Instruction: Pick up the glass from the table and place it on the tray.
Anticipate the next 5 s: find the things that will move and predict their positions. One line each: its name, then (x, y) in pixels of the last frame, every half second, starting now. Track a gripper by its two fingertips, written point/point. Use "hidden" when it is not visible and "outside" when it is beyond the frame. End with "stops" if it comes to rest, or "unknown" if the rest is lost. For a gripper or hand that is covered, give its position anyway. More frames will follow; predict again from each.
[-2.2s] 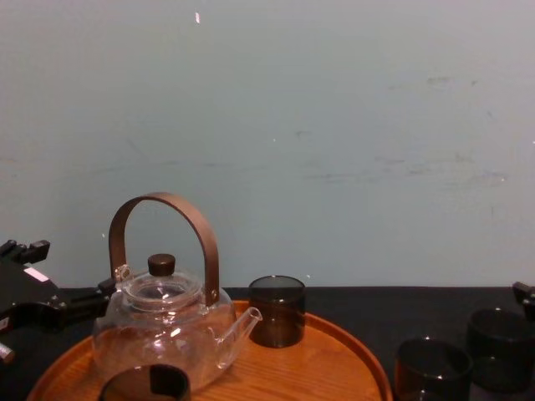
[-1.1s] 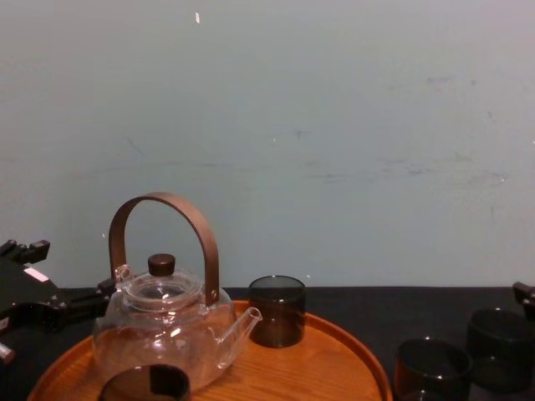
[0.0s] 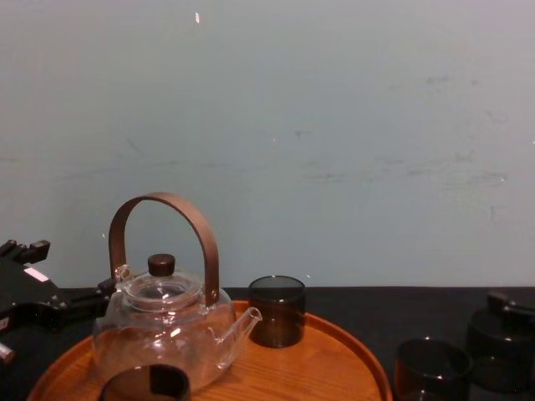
smoky glass cup: (433, 377) (433, 377) (433, 377) (433, 377) (433, 377) (432, 378) (431, 378) (431, 376) (425, 367) (382, 364) (316, 367)
right gripper: (491, 301)/(533, 277) (457, 347)/(515, 319) (437, 386)/(495, 360) (423, 395)/(481, 370) (408, 390)/(465, 365) (396, 390)/(452, 366) (391, 392)/(446, 368) (391, 388)/(444, 365) (388, 373)/(439, 352) (343, 373)/(394, 347) (274, 382)/(328, 351)

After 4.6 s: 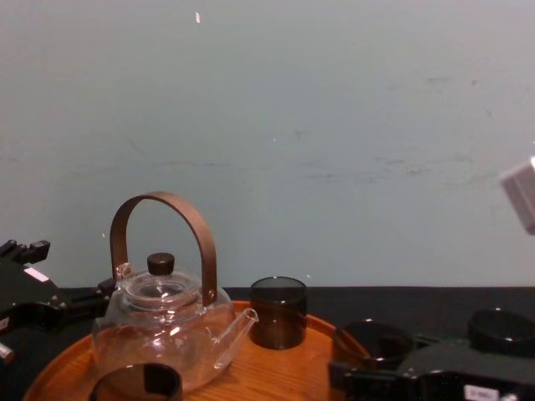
smoky glass cup: (372, 364) (302, 368) (280, 380) (269, 388) (266, 391) (262, 390) stops
right gripper: (332, 374)/(384, 347) (260, 383)/(314, 352) (238, 396)/(293, 367) (227, 399)/(282, 380) (224, 399)/(280, 386) (230, 390)/(288, 362) (242, 368)/(302, 330) (283, 347)/(340, 312) (368, 346)/(424, 318) (444, 353)/(488, 329) (502, 358)/(527, 335)

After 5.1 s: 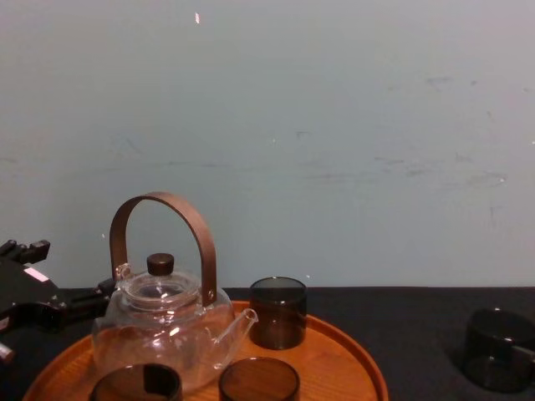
smoky glass cup: (501, 351) (501, 351) (501, 351) (501, 350) (501, 348) (501, 347) (501, 347) (501, 347) (501, 347) (488, 334) (436, 324)
right gripper: (514, 359)/(533, 336) (505, 360)/(533, 335) (495, 360)/(533, 335) (487, 355)/(533, 330) (475, 349)/(525, 326) (468, 346)/(519, 325) (466, 346)/(516, 325) (467, 346)/(516, 326) (467, 346)/(516, 326) (455, 335)/(502, 314) (403, 326)/(449, 305)

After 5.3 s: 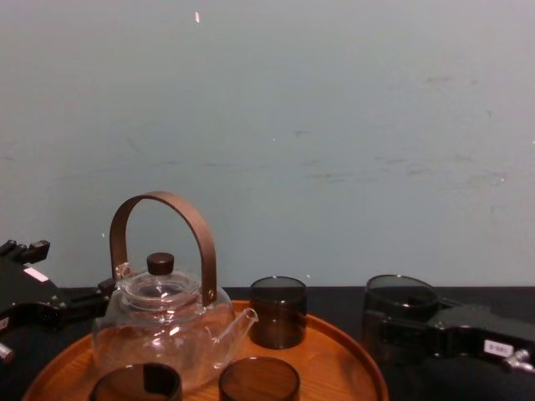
smoky glass cup: (400, 319) (360, 324) (341, 337) (335, 339) (333, 346) (331, 350) stops
right gripper: (367, 322)/(412, 301) (329, 326)/(374, 304) (309, 339)/(355, 316) (303, 343)/(349, 319) (302, 343)/(348, 319) (306, 332)/(352, 310) (312, 315)/(358, 295) (372, 307)/(420, 290) (433, 298)/(483, 285) (482, 291)/(533, 281) (485, 290)/(533, 280)

